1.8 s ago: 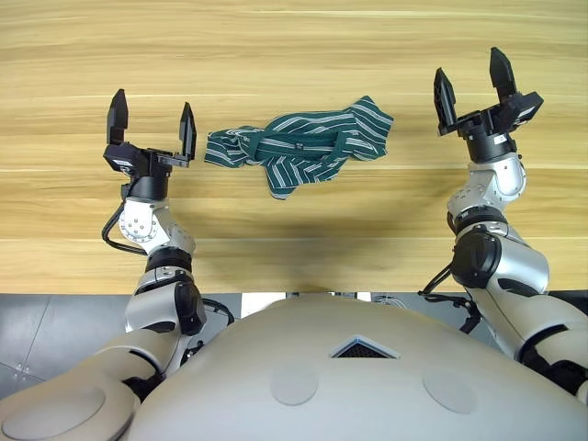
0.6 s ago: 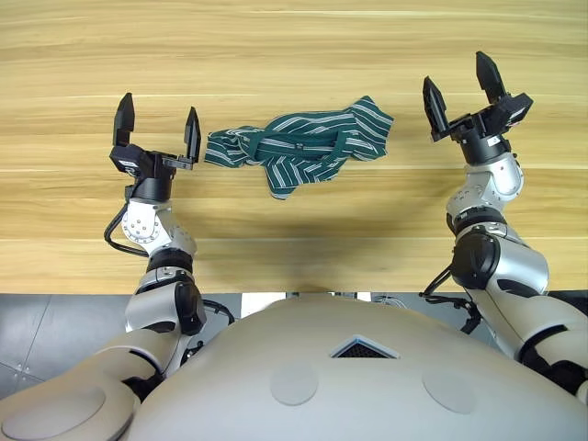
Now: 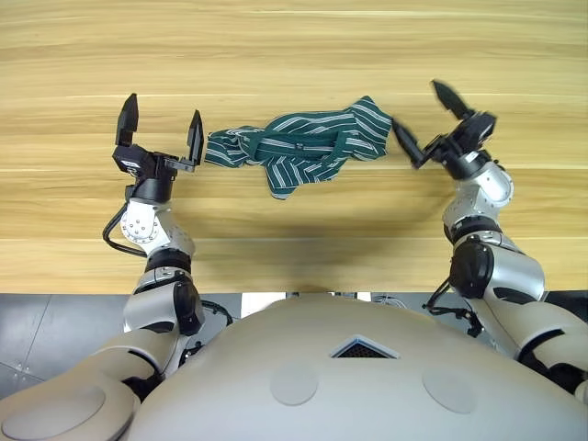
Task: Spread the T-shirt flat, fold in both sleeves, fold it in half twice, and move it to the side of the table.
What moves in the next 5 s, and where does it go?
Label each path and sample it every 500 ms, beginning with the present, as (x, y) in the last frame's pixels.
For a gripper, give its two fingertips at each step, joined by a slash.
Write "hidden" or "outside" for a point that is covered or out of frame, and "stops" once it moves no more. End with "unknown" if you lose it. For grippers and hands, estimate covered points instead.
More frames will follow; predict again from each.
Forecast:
green striped T-shirt: (304, 145) (304, 145) (304, 145) (304, 145) (304, 146) (304, 146) (303, 128) (290, 51) hidden hidden (307, 112)
left gripper: (135, 93)/(198, 109) (145, 91)/(208, 115) (165, 117)/(207, 153) (209, 114)/(238, 158) (227, 125)/(243, 154) (230, 133)/(234, 144) (226, 88)/(227, 97) outside outside outside (235, 171)/(235, 177)
right gripper: (391, 118)/(433, 81) (362, 158)/(383, 128) (359, 156)/(371, 140) (361, 154)/(370, 146) (362, 154)/(370, 147) (362, 156)/(370, 148) (379, 98)/(384, 88) outside outside outside (412, 161)/(414, 153)

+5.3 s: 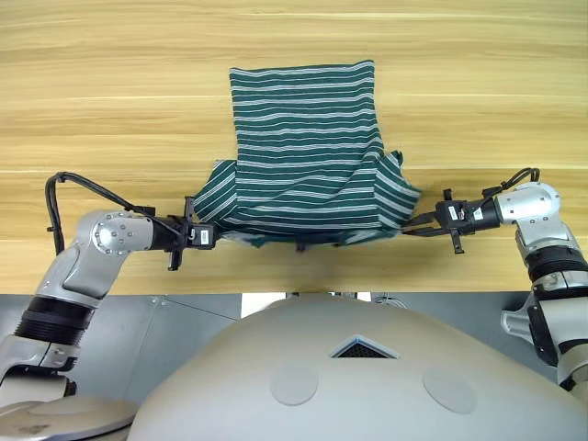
left gripper: (230, 231)/(230, 236) (221, 175)/(233, 199) (169, 192)/(189, 197) (184, 214)/(197, 213) (198, 196)/(209, 197) (210, 185)/(218, 187) (221, 173)/(228, 177) (262, 217)/(270, 220) (257, 188)/(285, 202) (284, 117)/(304, 139) (306, 114)/(317, 135)
right gripper: (402, 232)/(402, 224) (377, 171)/(383, 141) (346, 165)/(356, 137) (340, 173)/(349, 149) (339, 175)/(348, 150) (338, 177)/(347, 152) (338, 179)/(346, 153) (337, 181)/(345, 154) (334, 173)/(345, 145) (398, 200)/(411, 176) (405, 227)/(421, 210)

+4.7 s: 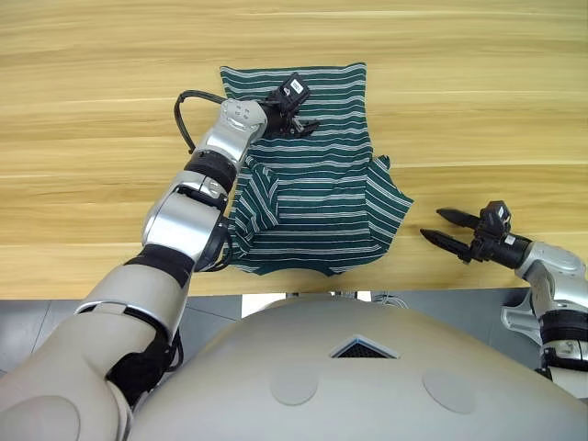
left gripper: (308, 102)/(320, 123) (305, 121)/(315, 142) (305, 120)/(315, 140) (305, 119)/(316, 139) (309, 119)/(320, 140) (313, 119)/(324, 140) stops
right gripper: (420, 231)/(435, 211) (395, 224)/(411, 209) (391, 217)/(401, 205) (385, 212)/(390, 203) (368, 219)/(372, 211) (351, 226)/(354, 219) (344, 235)/(346, 220) (353, 223)/(359, 201) (370, 197)/(384, 168) (379, 184)/(394, 149) (368, 181)/(381, 144)

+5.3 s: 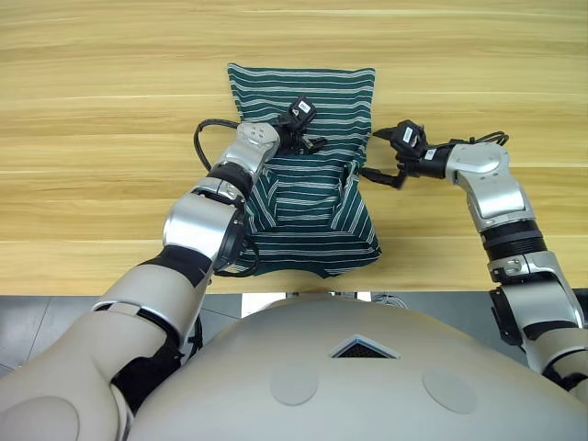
green striped T-shirt: (301, 171) (301, 170) (300, 167) (302, 169) (302, 170) (303, 170) (303, 170) (299, 172) (298, 179) (295, 164) (290, 131)
left gripper: (315, 120)/(327, 141) (306, 106)/(321, 129) (177, 52)/(217, 86) (205, 203)/(207, 244) (236, 210)/(230, 251) (248, 209)/(241, 248) (257, 213)/(251, 246) (257, 235)/(254, 250) (253, 236)/(252, 245) (245, 191)/(245, 199) (234, 124)/(238, 131)
right gripper: (358, 171)/(372, 133) (342, 177)/(357, 144) (376, 164)/(396, 118) (400, 236)/(388, 194) (379, 242)/(365, 198) (375, 246)/(362, 212) (372, 247)/(361, 224) (371, 238)/(366, 225) (383, 239)/(381, 228) (374, 190)/(373, 180) (345, 105)/(348, 97)

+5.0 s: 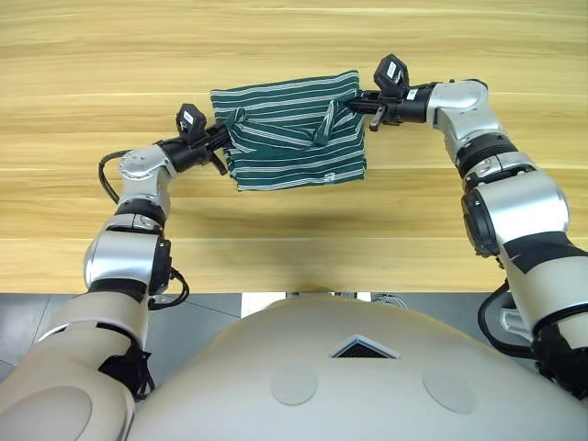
green striped T-shirt: (290, 131) (289, 129) (287, 127) (286, 125) (286, 125) (277, 138) (267, 150) (322, 173) (335, 170) (331, 163) (323, 152)
left gripper: (234, 124)/(238, 131) (220, 122)/(230, 122) (205, 119)/(223, 112) (191, 117)/(215, 103) (129, 100)/(173, 89) (135, 95)/(182, 88) (141, 89)/(191, 86) (137, 78)/(190, 77) (140, 78)/(197, 81) (144, 81)/(203, 86) (148, 80)/(208, 87)
right gripper: (345, 105)/(348, 97) (339, 110)/(349, 92) (333, 115)/(349, 87) (327, 119)/(350, 82) (282, 170)/(299, 126) (272, 179)/(287, 137) (263, 188)/(276, 147) (341, 215)/(334, 166) (369, 190)/(379, 141) (384, 177)/(396, 127) (386, 150)/(395, 97)

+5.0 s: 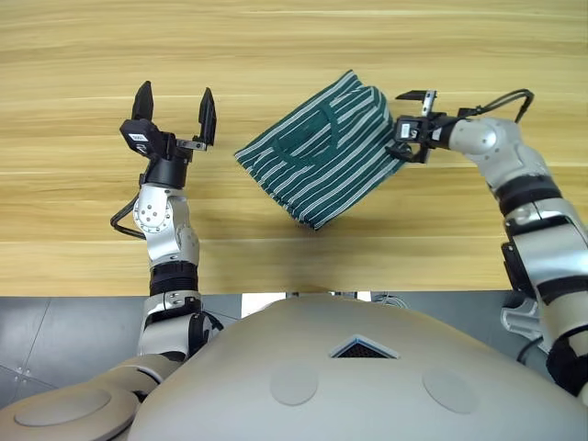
green striped T-shirt: (323, 152) (288, 145) (288, 145) (308, 150) (329, 154) (342, 157) (342, 157) (338, 155) stops
left gripper: (148, 80)/(208, 87) (161, 80)/(220, 87) (157, 77)/(216, 84) (149, 76)/(208, 81) (140, 74)/(200, 79) (168, 94)/(213, 108) (250, 144)/(258, 186) (279, 175)/(275, 218) (287, 179)/(281, 222) (292, 176)/(285, 219) (300, 172)/(292, 216)
right gripper: (386, 150)/(395, 97) (333, 101)/(344, 62) (272, 162)/(281, 110) (286, 178)/(292, 129) (300, 195)/(302, 148) (337, 205)/(340, 159) (408, 207)/(419, 157) (394, 202)/(395, 154) (390, 202)/(386, 156) (392, 204)/(386, 160) (384, 205)/(378, 161)

